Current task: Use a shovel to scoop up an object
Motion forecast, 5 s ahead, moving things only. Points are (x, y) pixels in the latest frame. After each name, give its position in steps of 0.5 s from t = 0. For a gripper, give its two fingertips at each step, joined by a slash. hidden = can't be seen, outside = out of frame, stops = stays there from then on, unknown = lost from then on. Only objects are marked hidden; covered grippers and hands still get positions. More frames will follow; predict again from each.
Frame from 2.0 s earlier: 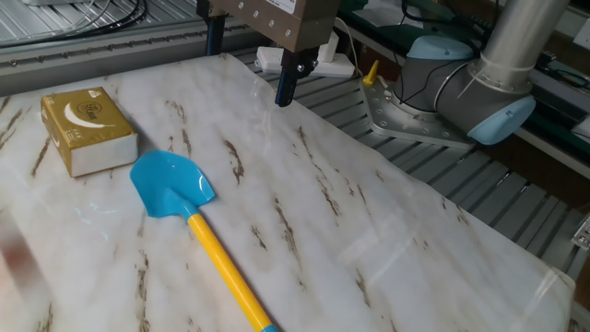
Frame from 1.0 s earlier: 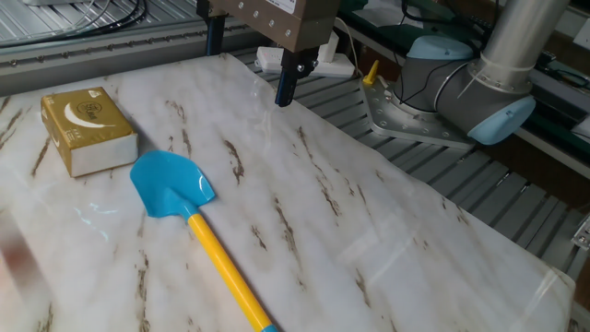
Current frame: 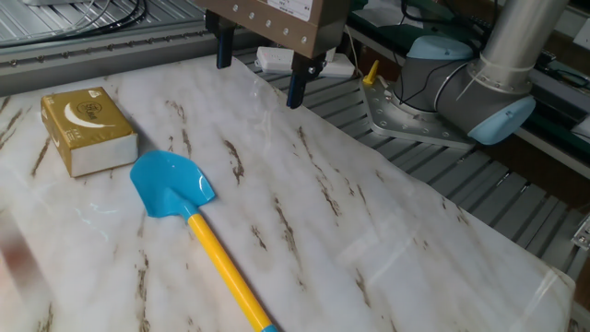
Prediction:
robot gripper: (223, 66)/(293, 107) (226, 71)/(287, 106) (236, 77)/(275, 99) (245, 82)/(266, 94) (251, 85)/(261, 90) (240, 89)/(251, 95) (234, 120)/(246, 124) (229, 169)/(241, 172) (222, 197)/(234, 198) (234, 204)/(246, 203) (229, 213)/(243, 211)

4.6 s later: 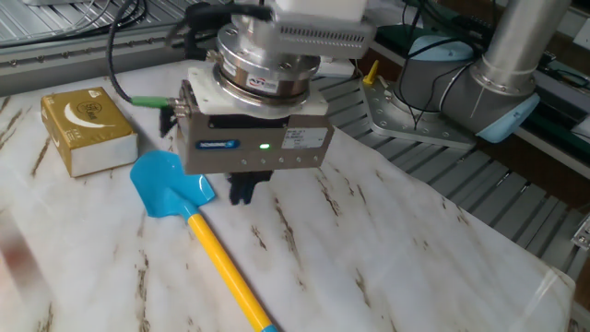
robot gripper: (234, 204)/(246, 203) (228, 215)/(243, 213) (212, 239)/(237, 229) (186, 263)/(233, 234) (184, 251)/(235, 218) (185, 239)/(236, 206) (191, 247)/(242, 216) (194, 258)/(246, 225) (190, 261)/(243, 229) (191, 271)/(244, 238) (196, 277)/(249, 243)

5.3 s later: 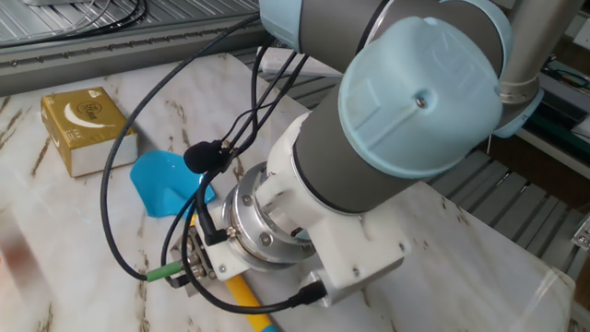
blue and yellow toy shovel: (210, 245) (210, 245) (216, 244) (218, 245) (215, 245) (207, 246) (197, 246) (188, 246) (182, 244) stops
robot gripper: (196, 277)/(249, 243) (198, 275)/(243, 245) (216, 266)/(239, 251) (220, 267)/(239, 255) (218, 265)/(237, 252) (207, 265)/(228, 251) (193, 265)/(217, 249) (180, 264)/(206, 246) (169, 260)/(196, 240) (162, 256)/(190, 236) (164, 258)/(191, 237)

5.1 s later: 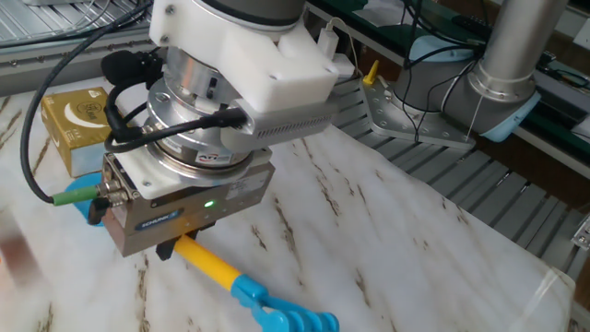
blue and yellow toy shovel: (180, 243) (186, 238) (177, 222) (167, 204) (155, 184) (143, 163) (136, 151) (131, 144) (125, 136) (128, 134) (135, 147)
gold tissue pack: (89, 131) (89, 131) (86, 124) (82, 115) (77, 104) (73, 94) (71, 89) (72, 87) (73, 85) (77, 79) (84, 76)
robot gripper: (164, 259)/(191, 238) (171, 255)/(196, 232) (165, 238)/(189, 217) (157, 220)/(180, 201) (146, 199)/(167, 181) (135, 176)/(155, 160) (129, 163)/(148, 148) (123, 155)/(143, 140) (118, 146)/(138, 132) (120, 142)/(139, 128) (129, 155)/(148, 140)

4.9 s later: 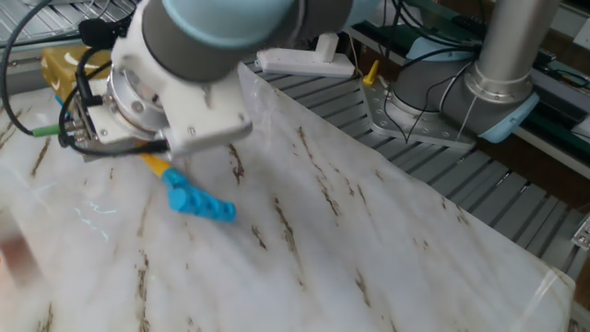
blue and yellow toy shovel: (134, 147) (142, 147) (164, 137) (186, 127) (202, 118) (214, 110) (215, 109) (212, 108) (209, 107) stops
gold tissue pack: (83, 78) (89, 67) (100, 56) (110, 45) (121, 39) (134, 40) (138, 39) stops
robot gripper: (127, 155)/(147, 140) (136, 154)/(154, 139) (158, 144)/(177, 130) (181, 135)/(199, 120) (197, 126)/(215, 112) (209, 119)/(226, 105) (210, 117)/(227, 103) (207, 116)/(224, 102) (203, 115)/(221, 101) stops

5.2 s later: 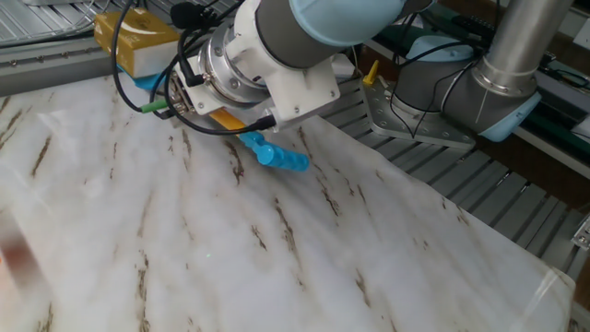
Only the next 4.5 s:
blue and yellow toy shovel: (206, 106) (214, 103) (225, 100) (235, 97) (241, 103) (233, 107) (235, 108) (236, 114) (231, 114) (223, 127)
gold tissue pack: (137, 42) (144, 42) (153, 42) (162, 41) (171, 50) (168, 58) (172, 59) (173, 67) (170, 67) (166, 67)
robot gripper: (200, 113)/(218, 100) (209, 111)/(226, 97) (220, 108)/(237, 94) (231, 104)/(247, 91) (237, 111)/(253, 98) (229, 114)/(244, 101) (230, 115)/(245, 102) (230, 121)/(246, 108) (225, 119)/(245, 103) (214, 124)/(249, 97)

